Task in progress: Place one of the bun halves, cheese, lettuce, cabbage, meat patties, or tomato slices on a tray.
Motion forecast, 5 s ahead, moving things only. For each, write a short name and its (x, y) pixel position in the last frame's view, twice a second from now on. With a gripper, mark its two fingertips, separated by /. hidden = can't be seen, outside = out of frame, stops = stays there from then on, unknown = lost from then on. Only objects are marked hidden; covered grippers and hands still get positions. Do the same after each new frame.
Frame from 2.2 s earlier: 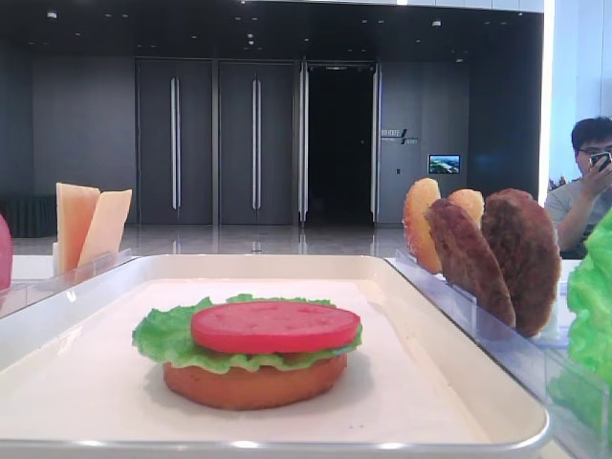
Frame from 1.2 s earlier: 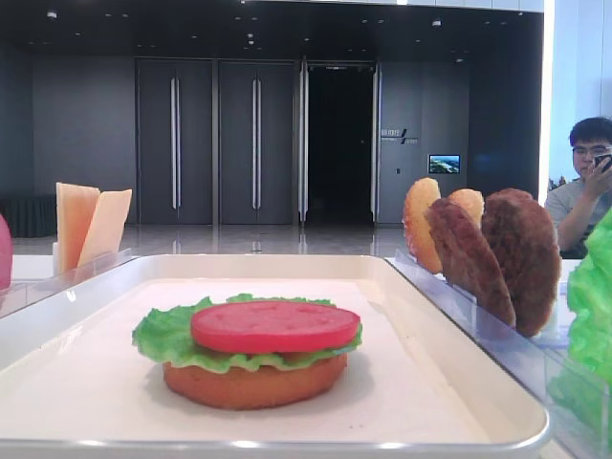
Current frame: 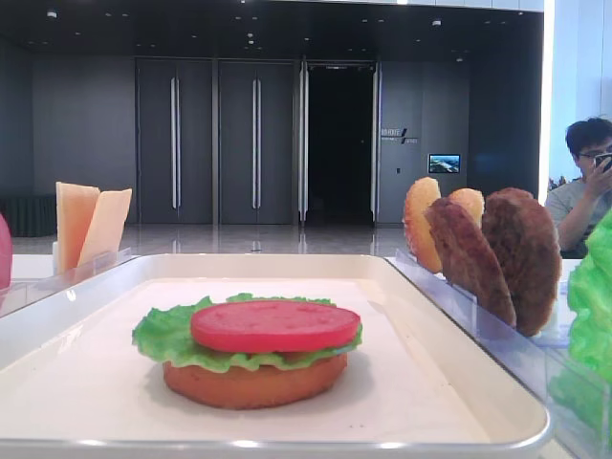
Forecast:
brown meat patty: (471, 263) (471, 263) (471, 263) (471, 263) (471, 263) (471, 263) (471, 263) (472, 263) (480, 261) (482, 171) (369, 82)
black robot gripper: outside outside outside (408, 127)/(495, 137) (405, 158)/(486, 166) (402, 190)/(478, 195) (404, 218)/(476, 221) (415, 242)/(482, 244) (450, 238)/(487, 237) (464, 141)/(496, 138) outside

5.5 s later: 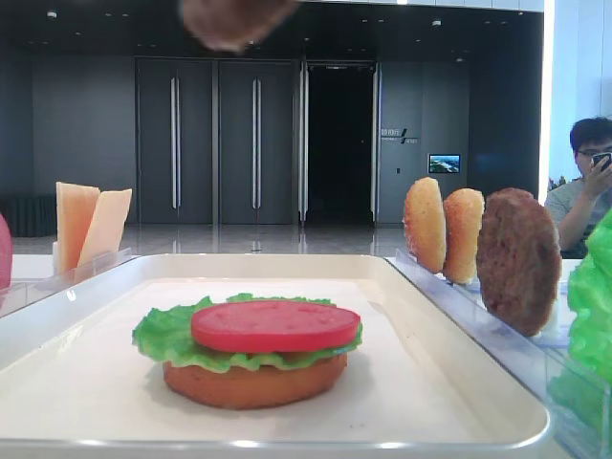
brown meat patty: (245, 0) (164, 18) (217, 83) (218, 185) (232, 239) (246, 252) (246, 260) (237, 266) (238, 272) (244, 278) (249, 286)
black robot gripper: outside outside (236, 40)/(269, 74) (237, 137)/(271, 164) (249, 189)/(286, 209) (261, 204)/(295, 223) (260, 213)/(295, 230) (251, 220)/(288, 235) (250, 226)/(296, 250) (255, 231)/(312, 269) (259, 227)/(326, 277)

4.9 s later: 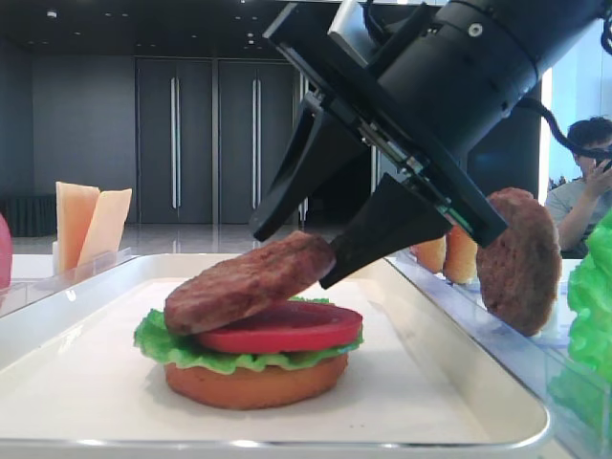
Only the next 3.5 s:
brown meat patty: (249, 283) (252, 294) (254, 301) stops
black robot gripper: (258, 235)/(324, 284) (262, 203)/(333, 256) (282, 190)/(356, 242) (322, 155)/(403, 205) outside outside outside outside

